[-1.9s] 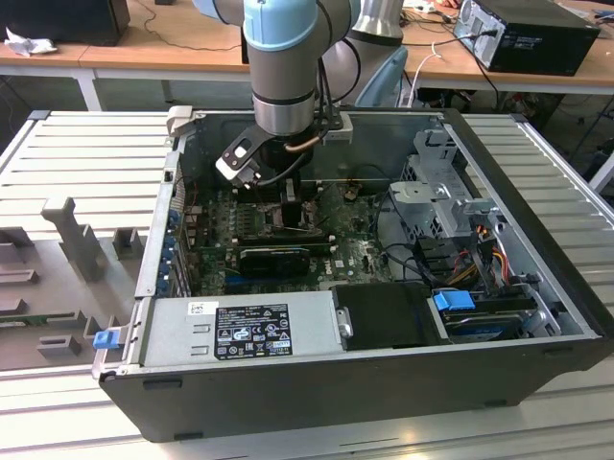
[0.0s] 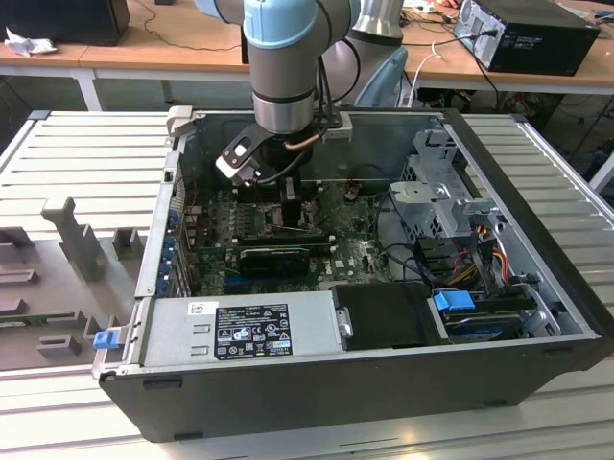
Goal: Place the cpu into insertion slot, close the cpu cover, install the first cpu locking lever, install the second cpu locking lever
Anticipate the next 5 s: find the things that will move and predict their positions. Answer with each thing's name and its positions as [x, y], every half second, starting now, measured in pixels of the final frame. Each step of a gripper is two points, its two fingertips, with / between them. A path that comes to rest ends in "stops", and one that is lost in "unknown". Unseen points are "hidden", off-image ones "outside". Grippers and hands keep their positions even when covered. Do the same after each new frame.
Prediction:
gripper: [291, 229]/[288, 207] [291, 223]/[289, 205] [291, 206]/[291, 206] [291, 203]/[291, 203] [298, 203]/[298, 203] [310, 203]/[310, 203] [308, 201]/[308, 201] [314, 195]/[314, 195] [329, 193]/[329, 193] [336, 193]/[336, 193] [351, 192]/[351, 192]

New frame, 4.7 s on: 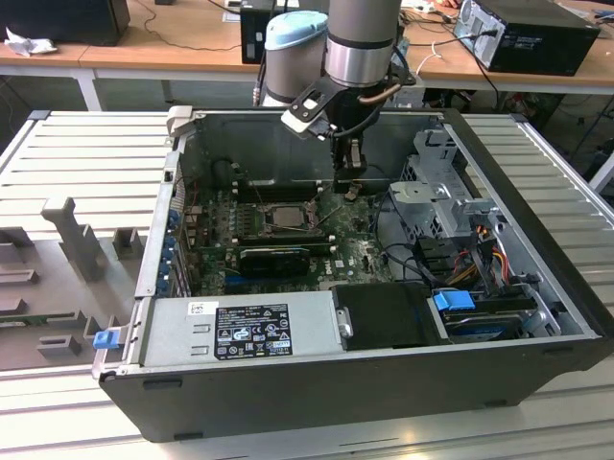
metal CPU socket cover: [328, 204] [324, 204] [320, 204] [316, 203] [312, 203] [306, 207] [300, 210] [294, 214] [290, 217] stops
gripper: [341, 193]/[341, 192] [354, 193]/[354, 193] [352, 197]/[352, 197] [344, 198]/[344, 197] [319, 199]/[319, 198] [308, 205]/[308, 205] [303, 207]/[303, 207] [299, 207]/[299, 207] [295, 207]/[295, 207] [292, 208]/[292, 207] [291, 204]/[291, 204]

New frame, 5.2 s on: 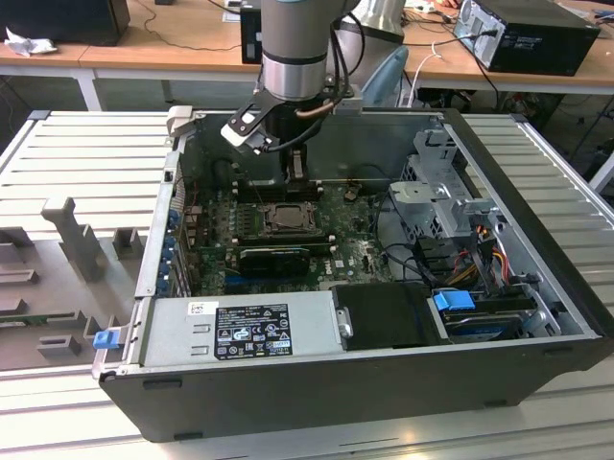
gripper: [291, 201]/[291, 201] [291, 187]/[291, 186] [291, 182]/[291, 181] stops

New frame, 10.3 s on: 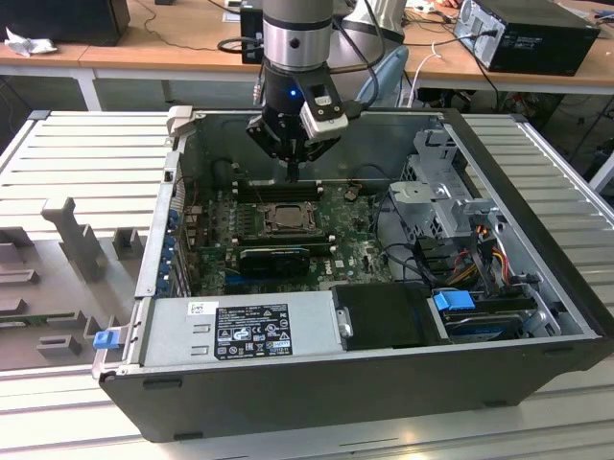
metal CPU locking lever: [254, 189] [254, 189] [254, 189] [254, 189] [254, 189] [254, 189] [254, 189] [254, 189] [255, 189] [259, 188] [269, 191]
gripper: [293, 181]/[292, 181] [293, 181]/[292, 181] [285, 182]/[285, 182] [268, 183]/[268, 183] [253, 184]/[253, 184] [244, 187]/[243, 187] [241, 188]/[241, 188] [241, 184]/[241, 184] [242, 181]/[242, 181] [250, 181]/[250, 181] [256, 181]/[255, 181]

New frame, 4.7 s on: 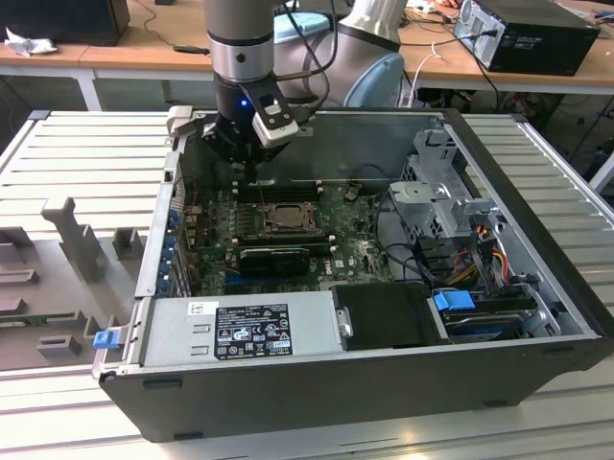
metal CPU locking lever: [260, 188] [275, 193] [284, 195] [284, 195] [284, 195] [284, 195] [284, 197] [285, 198] [285, 200] stops
gripper: [252, 181]/[251, 181] [260, 182]/[260, 182] [276, 183]/[275, 183] [286, 180]/[286, 180] [288, 185]/[287, 185] [289, 186]/[288, 186] [292, 188]/[291, 188] [295, 193]/[295, 193] [296, 195]/[295, 195] stops

